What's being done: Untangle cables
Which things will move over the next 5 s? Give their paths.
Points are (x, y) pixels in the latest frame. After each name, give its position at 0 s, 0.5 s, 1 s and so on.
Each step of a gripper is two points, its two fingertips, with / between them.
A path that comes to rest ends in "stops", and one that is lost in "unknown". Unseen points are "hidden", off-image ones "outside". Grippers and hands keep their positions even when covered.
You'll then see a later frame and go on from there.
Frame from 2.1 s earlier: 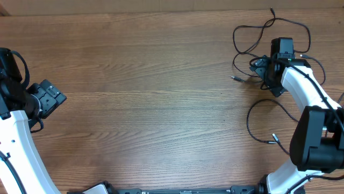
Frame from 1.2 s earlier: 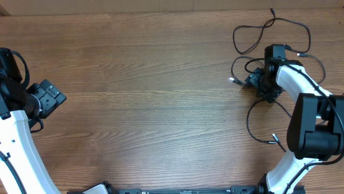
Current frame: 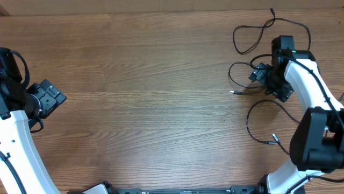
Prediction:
robot's right gripper: (255, 81)/(277, 95) (250, 82)/(270, 94) (243, 82)/(262, 97) (243, 79)/(261, 94) (246, 78)/(256, 88) (256, 79)/(262, 85) (251, 77)/(264, 89) (249, 81)/(260, 92) (250, 81)/(257, 88) (264, 82)/(264, 82) (256, 73)/(260, 79)

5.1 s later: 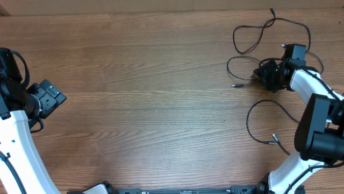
robot's right gripper: (255, 72)/(261, 80) (253, 73)/(268, 90) (261, 90)/(280, 108) (250, 105)/(266, 118) (251, 106)/(265, 117) (251, 108)/(264, 118) (254, 111)/(264, 119) (253, 100)/(273, 115) (312, 76)/(327, 99) (329, 86)/outside (333, 94)/outside

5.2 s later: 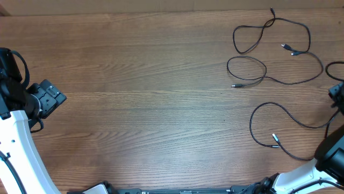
robot's right gripper: (340, 102)/outside (343, 106)/outside (341, 115)/(341, 115) (340, 97)/outside (306, 79)/(320, 102) (271, 79)/(290, 95) (242, 104)/(257, 113) (242, 108)/(251, 113) (245, 114)/(245, 114) (243, 117)/(243, 117) (233, 109)/(254, 120)

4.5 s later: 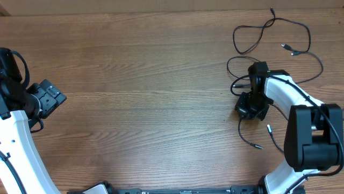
robot's right gripper: (243, 117)/(243, 117) (233, 109)/(254, 120) (238, 99)/(262, 112) (247, 113)/(274, 124) (247, 137)/(276, 148) (244, 131)/(271, 140) (243, 114)/(270, 116) (246, 111)/(274, 106) (246, 111)/(274, 105) (245, 110)/(273, 105) (248, 110)/(277, 106)

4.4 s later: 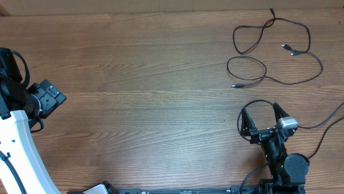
robot's left gripper: (30, 128)/(58, 101) (30, 128)/(58, 101) (30, 128)/(58, 101) (30, 128)/(58, 101) (30, 128)/(58, 101) (29, 128)/(57, 101) (53, 123)/(80, 103) (88, 126)/(116, 119) (95, 123)/(124, 124) (102, 122)/(130, 126) (105, 115)/(133, 122)

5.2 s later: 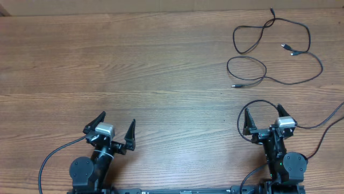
robot's left gripper: (106, 113)/(134, 120) (109, 111)/(136, 118) (91, 112)/(120, 111) (83, 115)/(113, 112) stops

